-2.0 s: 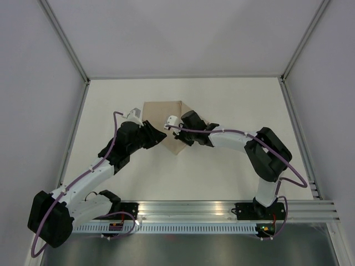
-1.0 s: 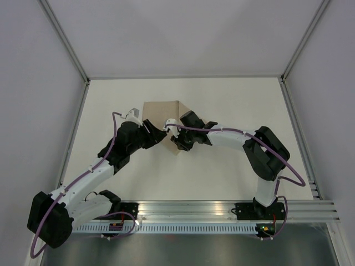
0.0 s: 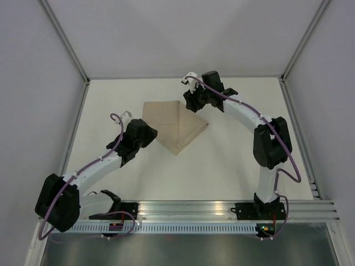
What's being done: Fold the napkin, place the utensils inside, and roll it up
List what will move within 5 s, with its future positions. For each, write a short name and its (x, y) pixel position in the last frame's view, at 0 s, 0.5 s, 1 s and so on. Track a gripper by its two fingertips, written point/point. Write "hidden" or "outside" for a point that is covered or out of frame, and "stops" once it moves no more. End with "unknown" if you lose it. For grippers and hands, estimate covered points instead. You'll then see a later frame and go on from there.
beige cloth napkin: (172, 124) (172, 124) (172, 124) (175, 125) (180, 128) (184, 131) stops
robot's left gripper: (151, 136)/(156, 131) (145, 137)/(147, 134) (145, 135)/(147, 132) (147, 131)/(149, 128) (152, 123)/(154, 121) (158, 116)/(161, 114) (153, 112)/(159, 106) (141, 93)/(149, 87) (137, 102)/(145, 97) (137, 105)/(146, 100) (138, 105)/(147, 101)
robot's right gripper: (187, 107)/(192, 101) (194, 112)/(200, 106) (195, 115)/(201, 110) (199, 123)/(203, 119) (204, 136)/(208, 132) (204, 147)/(208, 143) (206, 137)/(211, 131) (195, 145)/(199, 135) (186, 153)/(189, 142) (183, 154)/(186, 143) (183, 158)/(185, 148)

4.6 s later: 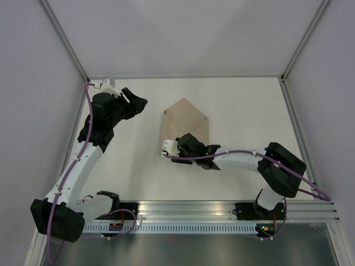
robot's left gripper: (137, 105)/(146, 100) (138, 106)/(147, 102) (140, 106)/(149, 102) (141, 107)/(150, 104) (143, 110)/(152, 107) (147, 115)/(154, 113) (150, 122)/(159, 123) (147, 122)/(157, 126) (171, 135)/(179, 145) (181, 137)/(188, 148) (186, 141)/(191, 153)
robot's right gripper: (183, 155)/(185, 144) (183, 158)/(185, 147) (183, 157)/(185, 147) (183, 156)/(184, 151) (182, 153)/(182, 153) (185, 154)/(185, 154) (187, 155)/(187, 155) (187, 155)/(187, 155) (187, 155)/(187, 155) (188, 155)/(188, 155) (191, 155)/(191, 155)

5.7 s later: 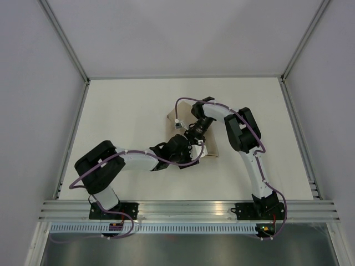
robot's left gripper: (189, 150)/(192, 161) (191, 149)/(193, 158) (195, 154)/(195, 154) (196, 155)/(196, 155) (198, 157)/(198, 157) (197, 156)/(197, 156) (198, 156)/(198, 156) (198, 156)/(198, 156) (195, 154)/(196, 156) (189, 143)/(192, 145) (180, 128)/(183, 131)
robot's right gripper: (193, 156)/(193, 156) (195, 156)/(195, 156) (197, 155)/(197, 155) (197, 150)/(199, 146) (205, 133)/(209, 128) (215, 141)/(218, 132) (208, 157)/(208, 143) (205, 159)/(204, 147) (203, 154)/(203, 153) stops

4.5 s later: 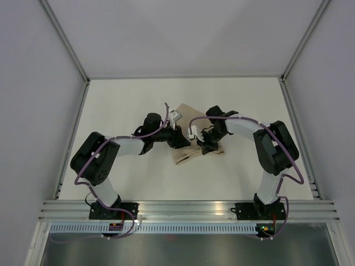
robot's left gripper: (188, 141)/(190, 144) (182, 128)/(186, 132) (197, 143)/(200, 149) (196, 149)/(198, 156) (199, 148)/(200, 156) (201, 150)/(201, 154) (201, 152)/(201, 154) stops
robot's right gripper: (203, 153)/(203, 153) (203, 153)/(203, 153) (203, 153)/(203, 153) (203, 152)/(203, 152) (203, 151)/(203, 151) (203, 151)/(203, 151) (203, 151)/(203, 151) (203, 146)/(204, 142) (213, 135)/(215, 128) (212, 157)/(213, 146) (205, 157)/(205, 147)

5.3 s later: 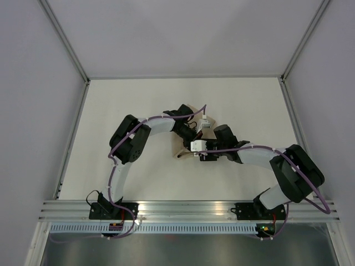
robot's left gripper: (200, 155)/(200, 155) (200, 154)/(200, 154) (199, 138)/(200, 139) (177, 109)/(177, 109) (162, 108)/(168, 109) (177, 128)/(185, 135) (197, 148)/(200, 158) (199, 147)/(201, 157) (199, 149)/(200, 155) (200, 154)/(200, 155) (201, 153)/(201, 154)
robot's right gripper: (203, 155)/(202, 146) (202, 154)/(202, 152) (203, 154)/(203, 153) (203, 154)/(203, 153) (202, 154)/(202, 153) (202, 154)/(202, 154) (202, 154)/(202, 154) (202, 154)/(202, 154) (202, 154)/(202, 154) (203, 155)/(203, 153) (210, 133)/(213, 126)

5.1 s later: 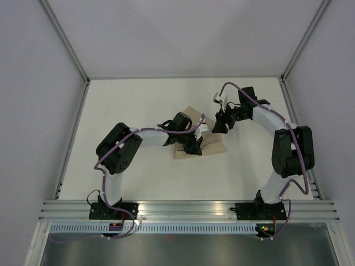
beige cloth napkin: (197, 137) (197, 137) (197, 138) (197, 139) (196, 139) (197, 139) (200, 139) (200, 140) (201, 141) (201, 142) (202, 144)
robot's left gripper: (201, 153)/(201, 154) (201, 153)/(202, 153) (201, 156)/(201, 156) (201, 157)/(201, 157) (198, 146)/(200, 148) (175, 123)/(179, 124) (189, 136)/(193, 141) (202, 153)/(205, 160) (203, 154)/(204, 159) (205, 158)/(205, 158) (206, 161)/(206, 161)
robot's right gripper: (212, 131)/(215, 124) (208, 161)/(209, 150) (203, 160)/(203, 150) (203, 156)/(203, 153) (203, 157)/(203, 153) (206, 156)/(205, 153) (206, 156)/(205, 154) (206, 158)/(206, 156) (206, 158)/(206, 157) (208, 159)/(207, 155) (209, 141)/(214, 131)

